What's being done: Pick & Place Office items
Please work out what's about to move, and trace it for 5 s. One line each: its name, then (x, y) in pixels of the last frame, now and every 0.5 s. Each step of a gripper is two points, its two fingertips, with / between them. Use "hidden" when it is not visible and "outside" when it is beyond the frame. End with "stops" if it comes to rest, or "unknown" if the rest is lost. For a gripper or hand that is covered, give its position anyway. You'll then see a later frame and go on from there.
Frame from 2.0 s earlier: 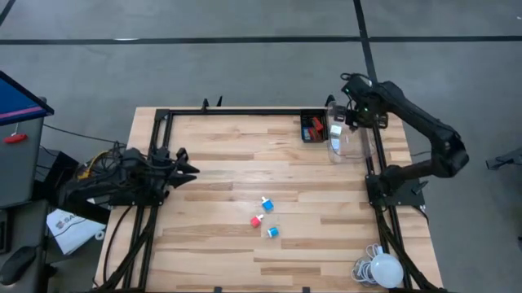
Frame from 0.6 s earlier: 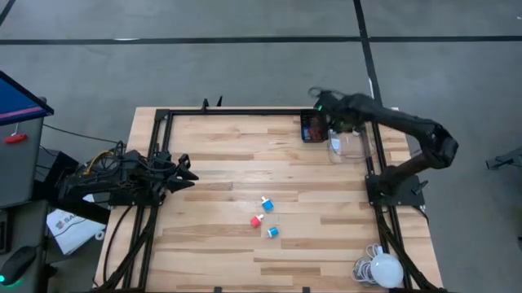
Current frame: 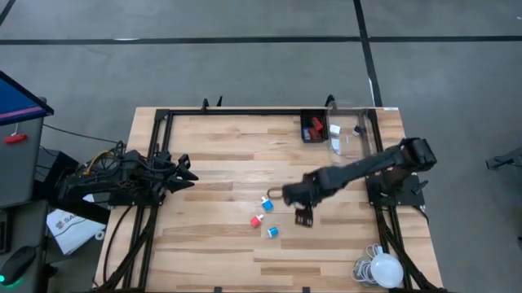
blue USB charger: (272, 232) (272, 232) hidden hidden hidden hidden hidden hidden (353, 146) hidden (353, 146)
robot's left gripper: (199, 179)/(195, 184) (199, 179)/(195, 184) (203, 181)/(200, 185) (208, 183)/(206, 188) stops
robot's right gripper: (299, 211)/(302, 198) (278, 235)/(275, 221) (273, 241)/(269, 227) (271, 235)/(269, 227) (269, 215)/(271, 209) (323, 149)/(329, 147) (340, 134)/(346, 134) (338, 125)/(346, 126) (313, 130)/(324, 126) (287, 178)/(297, 173) (268, 198)/(279, 191)

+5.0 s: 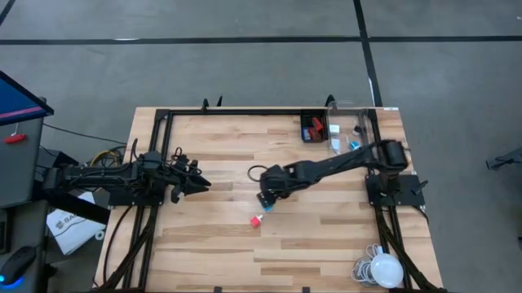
robot's right gripper: (268, 198)/(279, 191) (262, 207)/(274, 201) (268, 206)/(277, 202) (261, 210)/(261, 210) (260, 206)/(261, 204) (263, 200)/(263, 184) (270, 200)/(268, 184) (266, 200)/(264, 186) (267, 199)/(267, 193) (270, 195)/(271, 189) (303, 152)/(308, 149)

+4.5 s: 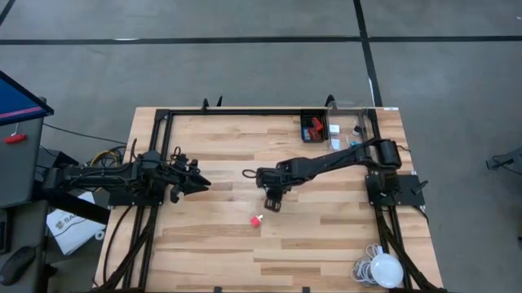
robot's right gripper: (270, 195)/(271, 189) (303, 152)/(308, 149) (328, 132)/(334, 131) (339, 121)/(345, 121) (342, 124)/(353, 122) (304, 146)/(313, 137) (275, 209)/(272, 193) (257, 228)/(251, 213) (256, 232)/(249, 219) (255, 230)/(250, 221) (251, 226)/(250, 220)

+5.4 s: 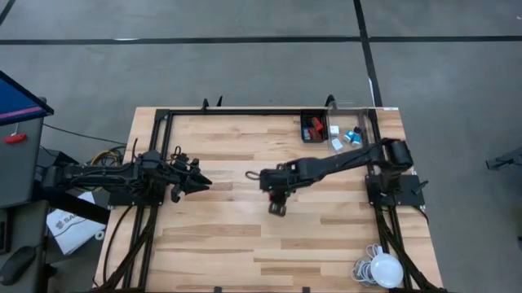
red USB charger: (272, 195) hidden hidden hidden hidden hidden hidden (339, 139) stops
robot's right gripper: (269, 201)/(270, 195) (296, 157)/(300, 152) (335, 128)/(341, 127) (343, 126)/(349, 127) (330, 126)/(344, 126) (296, 134)/(307, 126) (299, 184)/(303, 169) (313, 186)/(315, 172) (319, 183)/(322, 167) (323, 184)/(324, 168) (329, 191)/(325, 174)

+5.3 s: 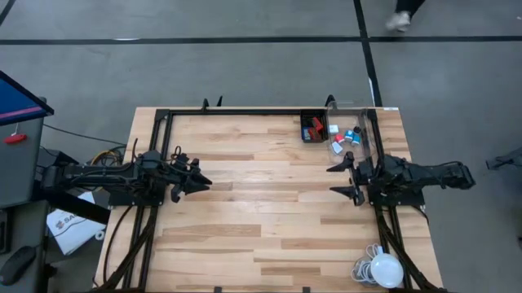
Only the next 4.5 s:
robot's left gripper: (212, 184)/(210, 188) (212, 183)/(210, 188) (202, 186)/(199, 191) (201, 178)/(198, 184) (201, 179)/(199, 185) (205, 181)/(203, 187) (208, 183)/(206, 190) stops

